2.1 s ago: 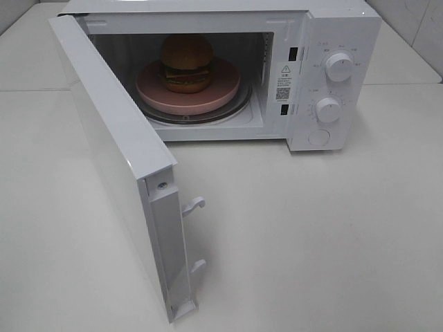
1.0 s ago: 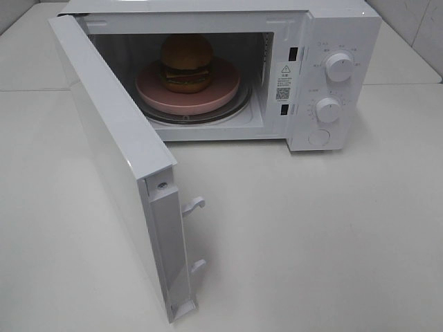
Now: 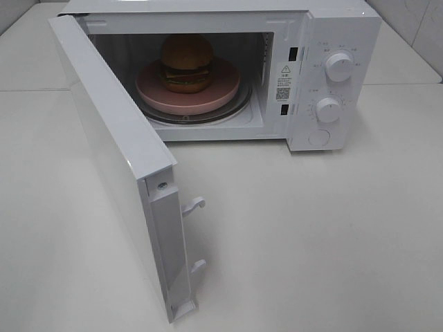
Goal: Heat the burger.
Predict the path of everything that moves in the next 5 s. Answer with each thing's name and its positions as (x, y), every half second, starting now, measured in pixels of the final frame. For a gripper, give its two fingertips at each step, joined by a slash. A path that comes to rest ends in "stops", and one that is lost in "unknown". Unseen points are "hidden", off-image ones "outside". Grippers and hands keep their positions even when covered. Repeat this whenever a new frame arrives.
white microwave door: (123, 154) (123, 154) (123, 154) (127, 152) (135, 149) (142, 146) (159, 136) (178, 116) (186, 100) (187, 94) (187, 91)
left gripper: outside outside outside outside outside (83, 110)/(85, 116) (104, 116)/(106, 122) (117, 109)/(119, 114) (137, 102)/(140, 108) (155, 98)/(158, 103) (171, 94)/(174, 99)

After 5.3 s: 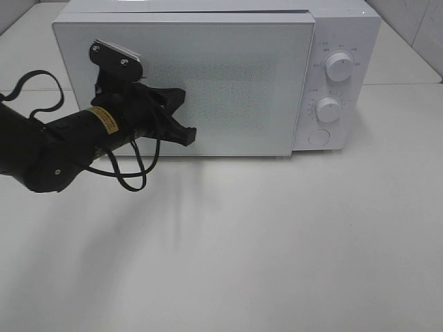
left gripper: (181, 92)/(184, 97) (224, 88)/(228, 93) (232, 74)/(236, 78) (215, 77)/(223, 83) (125, 144)/(137, 151) outside outside outside outside outside outside

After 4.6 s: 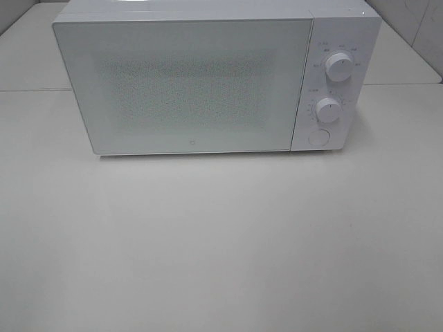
right gripper: outside outside outside outside outside (410, 65)/(441, 73) (367, 95)/(407, 103) (324, 126)/(374, 133) (308, 115)/(356, 119) (302, 104)/(350, 108) (301, 111)/(348, 114)

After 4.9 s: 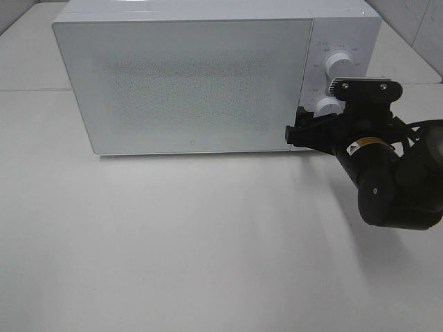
right gripper: (301, 111)/(349, 115) (299, 109)/(346, 112) (307, 109)/(343, 112) (314, 109)/(340, 112) (320, 106)/(335, 115) (325, 102)/(328, 118) (330, 99)/(322, 121) (331, 98)/(320, 122) (336, 99)/(323, 123) (348, 98)/(325, 129) (359, 101)/(331, 137)

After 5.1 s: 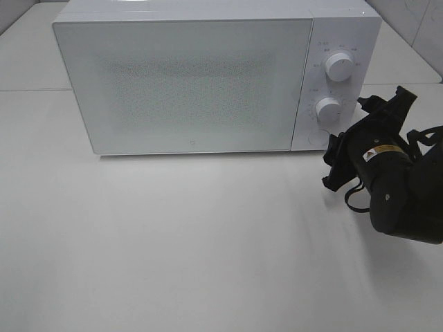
right gripper: (361, 102)/(333, 138) (376, 82)/(365, 127) (350, 70)/(381, 63) (323, 181)/(349, 192) (382, 185)/(410, 185) outside outside outside outside outside outside

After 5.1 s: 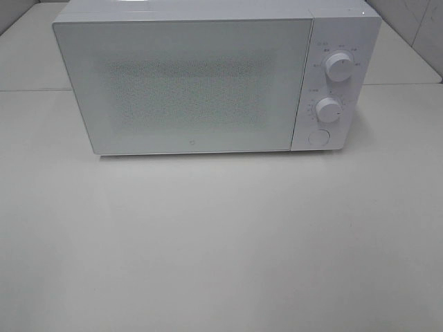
right gripper: outside outside outside outside outside (437, 120)/(442, 124) (413, 133)/(417, 136) (377, 166)/(379, 172) (356, 147)/(356, 153) (337, 142)/(338, 148) (327, 140)/(328, 145)

